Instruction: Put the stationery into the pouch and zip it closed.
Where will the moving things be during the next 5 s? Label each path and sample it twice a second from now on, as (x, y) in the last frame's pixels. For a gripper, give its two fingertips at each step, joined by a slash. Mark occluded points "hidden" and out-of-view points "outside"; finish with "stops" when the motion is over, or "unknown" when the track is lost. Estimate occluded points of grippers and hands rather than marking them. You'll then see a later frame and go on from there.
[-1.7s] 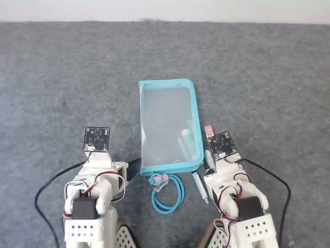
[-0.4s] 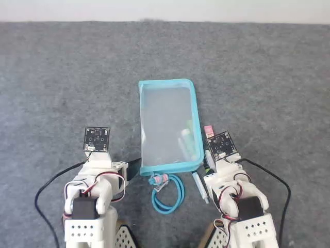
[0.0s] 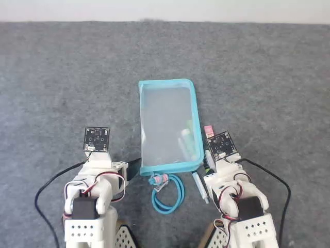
translucent blue-trimmed zipper pouch: (170, 126) (170, 126) (170, 126) (170, 126) (169, 125) (164, 120) (164, 120) (164, 120) (164, 120) (163, 118) (160, 113)
right gripper: (212, 155)/(208, 157) (212, 155)/(208, 157) (213, 156)/(209, 158) (207, 159)/(203, 161) (192, 160)/(188, 163) (193, 147)/(190, 150) (181, 157)/(178, 160) (174, 164)/(170, 167) (176, 161)/(173, 165) (180, 154)/(176, 158) (180, 145)/(176, 148)

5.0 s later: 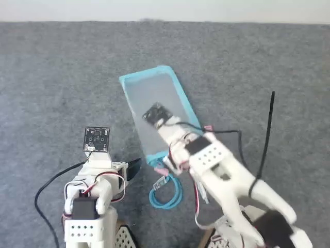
translucent blue-trimmed zipper pouch: (160, 113) (159, 103) (159, 103) (159, 103) (160, 102) (162, 101) (162, 101) (159, 104) (159, 104) (159, 105) (160, 109)
left gripper: (99, 149)/(141, 158) (99, 149)/(141, 158) (99, 149)/(141, 158) (99, 149)/(141, 158) (99, 149)/(141, 158) (99, 149)/(141, 158) (99, 149)/(141, 158) (99, 149)/(141, 158) (99, 149)/(141, 158) (99, 149)/(141, 158) (110, 149)/(151, 163)
right gripper: (180, 145)/(176, 148) (187, 130)/(183, 133) (176, 144)/(168, 151) (174, 141)/(168, 146) (177, 136)/(172, 141) (180, 132)/(176, 135) (181, 129)/(177, 132) (173, 134)/(170, 137) (173, 136)/(170, 139) (173, 137)/(170, 140) (174, 139)/(171, 142)

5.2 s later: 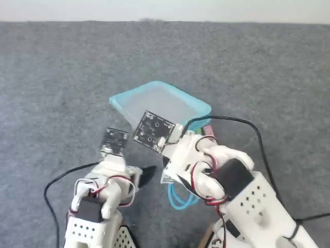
translucent blue-trimmed zipper pouch: (160, 112) (162, 106) (164, 101) (162, 104) (159, 109) (158, 110) (157, 108) (157, 110) (157, 118) (159, 109) (154, 103)
left gripper: (117, 149)/(157, 166) (93, 138)/(133, 146) (70, 126)/(108, 125) (80, 123)/(121, 127) (99, 121)/(142, 135) (116, 122)/(154, 138) (119, 121)/(155, 139) (119, 120)/(154, 138) (104, 116)/(140, 126) (83, 119)/(121, 117) (77, 120)/(114, 115)
right gripper: (175, 141)/(172, 144) (178, 132)/(175, 135) (180, 124)/(177, 126) (177, 126)/(174, 129) (173, 131)/(170, 134) (171, 131)/(168, 134) (170, 132)/(167, 135) (170, 138)/(167, 141) (173, 152)/(170, 155) (179, 144)/(176, 147) (175, 139)/(170, 143)

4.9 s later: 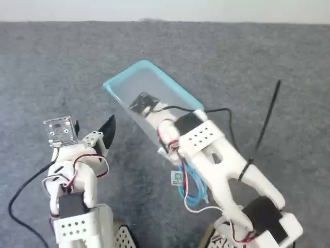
left gripper: (77, 120)/(114, 115) (76, 120)/(113, 115) (76, 120)/(113, 115) (76, 120)/(113, 115) (76, 120)/(113, 115) (77, 118)/(113, 113) (78, 119)/(91, 118) (107, 124)/(139, 135) (117, 126)/(155, 141) (120, 127)/(158, 143) (123, 128)/(161, 145)
right gripper: (175, 138)/(170, 142) (176, 139)/(168, 145) (174, 138)/(164, 146) (173, 140)/(164, 148) (172, 142)/(163, 150) (168, 142)/(163, 146) (174, 133)/(171, 136) (171, 134)/(168, 137) stops

